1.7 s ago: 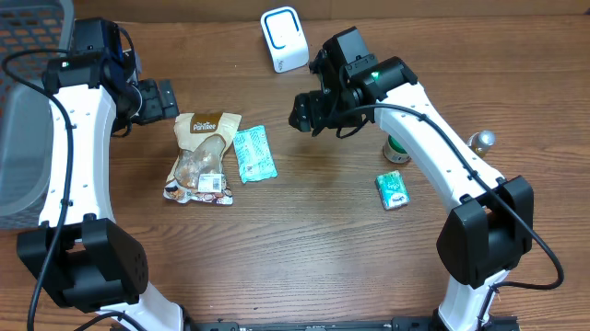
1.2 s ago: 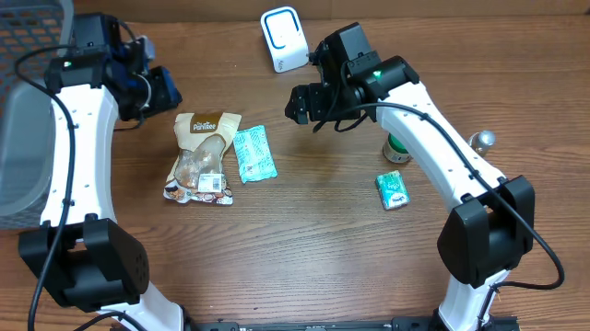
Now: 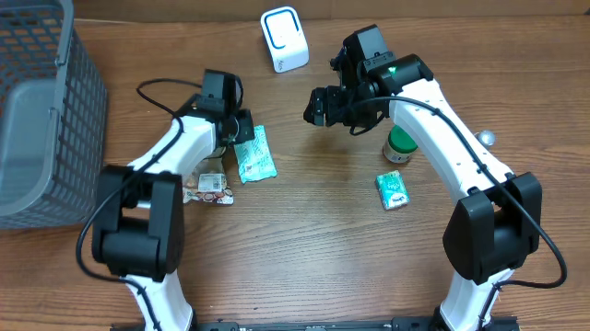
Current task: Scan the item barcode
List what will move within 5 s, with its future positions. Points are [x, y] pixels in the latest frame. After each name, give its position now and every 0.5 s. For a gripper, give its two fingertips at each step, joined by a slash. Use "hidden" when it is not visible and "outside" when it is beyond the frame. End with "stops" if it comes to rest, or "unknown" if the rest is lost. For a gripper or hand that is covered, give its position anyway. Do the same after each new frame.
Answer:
teal flat packet: [254, 154] [269, 171] [272, 175] stops
robot's left gripper: [241, 130]/[241, 130] [270, 148]/[270, 148] [257, 155]/[257, 155] [254, 178]/[254, 178] [266, 191]/[266, 191] [266, 192]/[266, 192] [265, 194]/[266, 194] [242, 219]/[242, 219] [248, 177]/[248, 177] [255, 171]/[255, 171] [255, 168]/[255, 168]
robot's right gripper: [309, 119]/[343, 120] [311, 136]/[343, 137] [306, 135]/[306, 135] [288, 140]/[288, 140] [279, 148]/[279, 148] [270, 159]/[270, 159] [274, 158]/[274, 158] [274, 158]/[274, 158] [287, 172]/[287, 172] [287, 190]/[287, 190] [288, 190]/[288, 190]

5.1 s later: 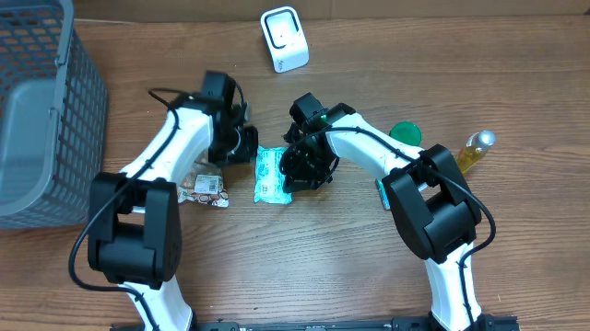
teal flat packet: [273, 175] [273, 175] [273, 175] [273, 175] [273, 175] [272, 173] [274, 168] [283, 90] [289, 11] hidden hidden
robot's left gripper: [253, 158]/[253, 158] [257, 150]/[257, 150] [251, 175]/[251, 175] [259, 185]/[259, 185] [259, 189]/[259, 189] [257, 189]/[257, 189] [252, 181]/[252, 181] [157, 76]/[172, 72] [92, 85]/[144, 71] stops
robot's right gripper: [288, 191]/[288, 191] [286, 167]/[295, 168] [291, 148]/[307, 150] [287, 156]/[300, 159] [281, 156]/[292, 159] [274, 163]/[279, 164] [277, 161]/[278, 161] [290, 72]/[290, 72] outside outside [279, 12]/[279, 12]

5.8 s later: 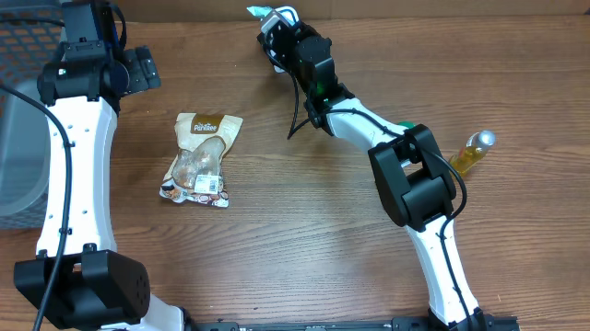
teal flat packet: [267, 14] [302, 36] [342, 155] [356, 167] stops
beige and brown snack pouch: [200, 160] [200, 160] [200, 160] [200, 160] [200, 160] [200, 160] [200, 160] [205, 160] [228, 162] [246, 162] [251, 162]
robot's left gripper: [91, 85]/[143, 71] [91, 85]/[143, 71] [91, 85]/[142, 71] [91, 85]/[142, 71] [89, 78]/[141, 63] [102, 98]/[152, 85] [157, 131]/[158, 130] [172, 156]/[174, 156] [193, 171]/[193, 171] [224, 158]/[224, 158] [224, 161]/[225, 161]
robot's right gripper: [280, 19]/[280, 19] [330, 30]/[330, 30] [347, 153]/[347, 153] [329, 146]/[369, 139] [280, 144]/[314, 140] [273, 148]/[308, 144] [273, 147]/[309, 144] [275, 145]/[311, 144] [285, 151]/[322, 153] [296, 131]/[331, 137] [265, 142]/[299, 142]

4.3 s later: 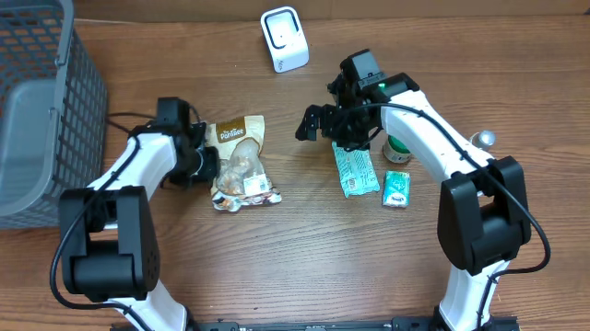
beige and brown snack pouch: [242, 163] [251, 162] [251, 162] [249, 162] [248, 160] [254, 154] [259, 145] [269, 112] [266, 116] [268, 123] [270, 129]
robot's left gripper: [214, 174]/[214, 174] [224, 157]/[225, 157] [224, 161]/[225, 161] [224, 161]/[225, 161] [225, 160]/[225, 160] [225, 162]/[225, 162] [232, 141]/[244, 137] [241, 143]/[255, 141] [259, 137]/[265, 137] [261, 145]/[263, 144] [261, 151]/[263, 151]
robot's right gripper: [299, 137]/[335, 143] [282, 132]/[317, 135] [247, 142]/[280, 142] [243, 154]/[262, 157] [253, 154]/[259, 155] [258, 150]/[258, 150] [268, 136]/[268, 136] [283, 105]/[283, 105] [278, 108]/[278, 108] [275, 96]/[280, 107] [277, 113]/[279, 118]

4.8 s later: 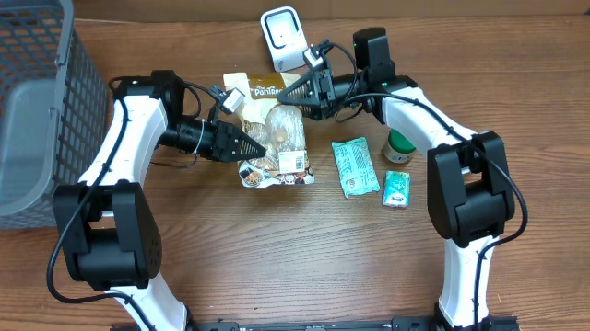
beige and brown snack pouch: [270, 130] [270, 128] [272, 78] [274, 13] hidden hidden [274, 8] [272, 10] [275, 15] [289, 70] [309, 140]
robot's left gripper: [261, 151]/[263, 151] [261, 149]/[263, 149] [237, 131]/[259, 132] [195, 109]/[219, 103] [167, 121]/[202, 117] [141, 127]/[182, 126] stops
robot's right gripper: [280, 101]/[282, 108] [277, 116]/[278, 117] [279, 102]/[279, 102] outside outside outside [258, 10]/[258, 10] [258, 10]/[258, 10] outside [299, 83]/[300, 83] [305, 123]/[345, 126]

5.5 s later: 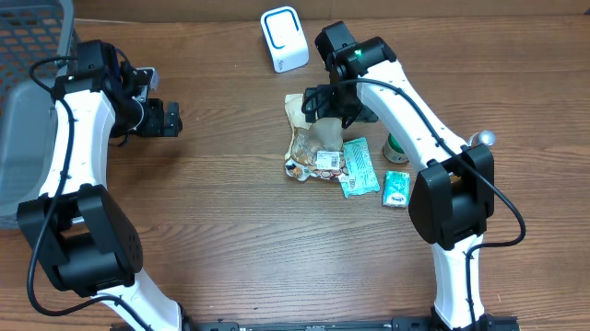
robot's right gripper: [314, 119]/[356, 117] [313, 119]/[355, 113] [314, 119]/[355, 113] [331, 79]/[383, 70] [495, 159]/[576, 147] outside [523, 327]/outside [488, 278]/[550, 267] [439, 191]/[494, 177] [403, 187]/[446, 180] [419, 184]/[467, 183]

